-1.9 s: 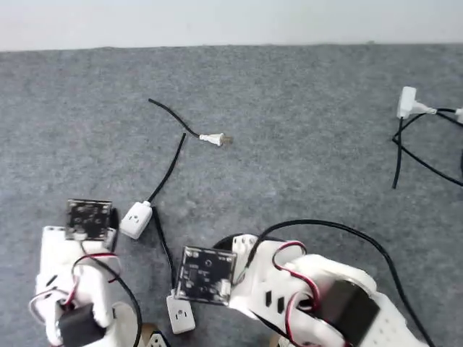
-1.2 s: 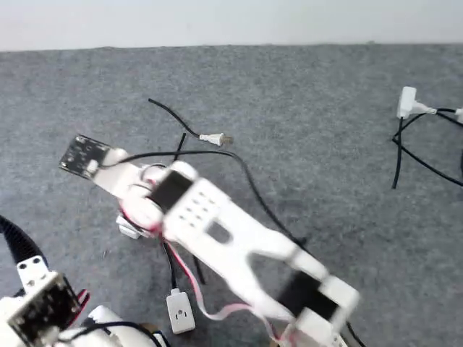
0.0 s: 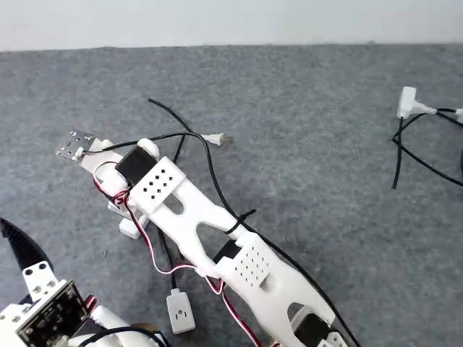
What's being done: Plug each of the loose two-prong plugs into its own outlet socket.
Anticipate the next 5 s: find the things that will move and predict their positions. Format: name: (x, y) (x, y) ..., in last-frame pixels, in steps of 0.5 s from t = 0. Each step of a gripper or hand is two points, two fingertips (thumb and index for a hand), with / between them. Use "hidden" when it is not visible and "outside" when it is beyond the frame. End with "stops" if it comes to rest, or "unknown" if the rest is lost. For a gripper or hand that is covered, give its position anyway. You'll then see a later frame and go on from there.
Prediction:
white two-prong plug with black cord: (165, 226) (174, 225) (183, 224) (190, 226) (197, 230) (202, 232) stops
left gripper: (0, 264)/(0, 218) (0, 267)/(6, 222) (0, 269)/(11, 226) (0, 271)/(15, 228) (0, 272)/(17, 229) (9, 253)/(34, 218) (33, 202)/(74, 188) (62, 169)/(112, 168) (83, 173)/(132, 168) (80, 173)/(127, 166) (80, 172)/(128, 164)
right gripper: (148, 210)/(157, 202) (151, 212)/(160, 204) (154, 214)/(164, 206) (156, 217)/(172, 203) (158, 214)/(184, 190) (169, 193)/(196, 170) (186, 166)/(217, 142) (218, 168)/(252, 142) (254, 211)/(282, 183) (251, 200)/(273, 170) (268, 159)/(289, 131)

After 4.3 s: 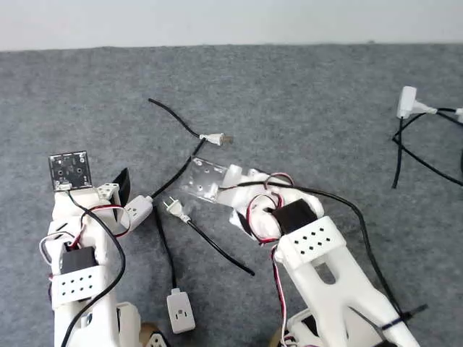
left gripper: (80, 173)/(127, 168) (80, 172)/(127, 164) (80, 172)/(128, 164) (81, 172)/(128, 164) (100, 174)/(145, 175) (130, 177)/(172, 190) (135, 176)/(176, 191) stops
right gripper: (250, 223)/(273, 192) (253, 166)/(273, 137) (291, 148)/(311, 121) (341, 110)/(367, 88) (313, 127)/(338, 107) (299, 145)/(325, 126) (294, 157)/(325, 145) (289, 162)/(320, 151) (287, 159)/(319, 149) (297, 192)/(330, 181) (296, 241)/(329, 229)

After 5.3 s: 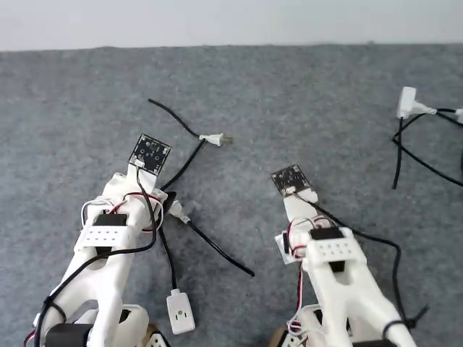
white two-prong plug with black cord: (195, 129) (195, 129) (195, 129) (195, 129) (195, 129) (196, 136) (197, 170) (198, 204) (199, 225) stops
white two-prong plug with black cord: (202, 232) (202, 232) (202, 232) (202, 232) (202, 232) (202, 233) (201, 235) (200, 238) (198, 240) (196, 241) (195, 242)
left gripper: (135, 176)/(176, 192) (135, 176)/(176, 192) (133, 176)/(175, 192) (132, 176)/(174, 192) (121, 177)/(163, 188) (100, 178)/(145, 181) stops
human hand: outside outside outside outside (371, 271)/(365, 246) (268, 174)/(261, 151) (308, 197)/(305, 175) (348, 220)/(350, 198) (373, 233)/(376, 213) outside outside

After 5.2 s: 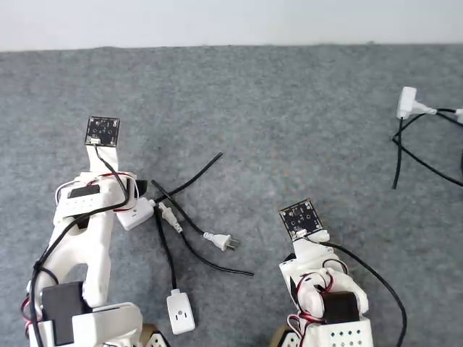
white two-prong plug with black cord: (199, 225) (199, 225) (199, 225) (199, 225) (199, 225) (199, 224) (198, 224) (203, 216) (214, 192) (226, 168) (240, 144)
white two-prong plug with black cord: (194, 243) (194, 243) (194, 243) (194, 243) (194, 243) (194, 240) (201, 225) (209, 214) stops
left gripper: (102, 177)/(148, 181) (102, 177)/(148, 181) (102, 177)/(148, 181) (102, 179)/(148, 183) (80, 181)/(125, 176) (58, 182)/(102, 169) (58, 182)/(102, 169) (58, 182)/(103, 169) (60, 181)/(104, 168) (61, 181)/(106, 168) (95, 175)/(142, 171)
right gripper: (289, 259)/(327, 244) (298, 247)/(336, 235) (336, 191)/(389, 177) (246, 260)/(267, 228) (221, 267)/(234, 234) (213, 259)/(225, 228) (214, 248)/(222, 226) (218, 236)/(224, 225) (226, 218)/(232, 208) (233, 200)/(239, 192) (243, 174)/(253, 167)

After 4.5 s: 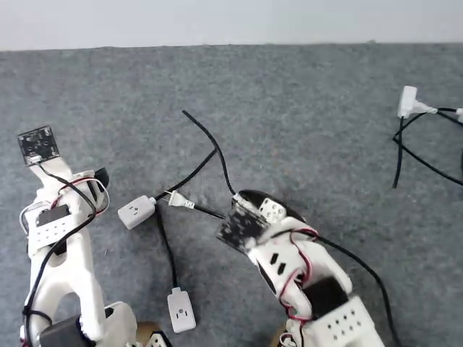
white two-prong plug with black cord: (226, 168) (240, 144) (240, 93) (200, 97) (152, 118) (103, 139) (136, 145) (185, 145) hidden (250, 282) (250, 282)
left gripper: (61, 181)/(106, 168) (95, 175)/(142, 171) (152, 155)/(196, 174) (165, 158)/(209, 186) (165, 168)/(210, 200) (165, 177)/(211, 213) (159, 176)/(202, 207) (161, 173)/(199, 202) (160, 170)/(195, 199) (148, 164)/(185, 189) (113, 171)/(158, 179)
right gripper: (233, 200)/(239, 192) (243, 174)/(253, 167) (232, 112)/(243, 104) (201, 119)/(211, 109) (166, 145)/(175, 135) (132, 172)/(139, 160) (143, 177)/(149, 159) (155, 181)/(169, 154) (171, 187)/(193, 151) (203, 189)/(228, 153) (236, 220)/(261, 188)

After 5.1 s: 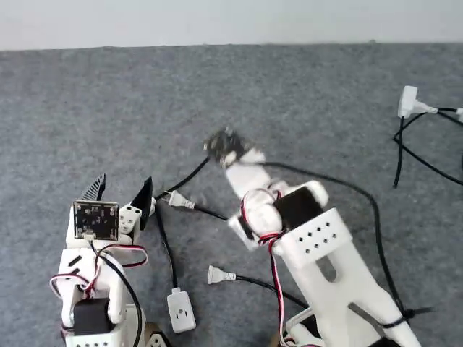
left gripper: (105, 173)/(151, 176) (99, 174)/(145, 171) (80, 171)/(127, 165) (65, 163)/(116, 156) (56, 155)/(111, 147) (60, 151)/(120, 149) (108, 158)/(165, 183) (113, 150)/(155, 168) (120, 153)/(154, 169) (127, 156)/(152, 169) (132, 158)/(150, 170)
right gripper: (242, 228)/(268, 197) (228, 286)/(242, 252) (219, 292)/(227, 260) (217, 266)/(222, 241) (214, 225)/(218, 208) (206, 194)/(210, 184) (183, 200)/(187, 190) (177, 197)/(182, 187) (177, 200)/(182, 189) (177, 202)/(182, 192) (177, 204)/(182, 194)

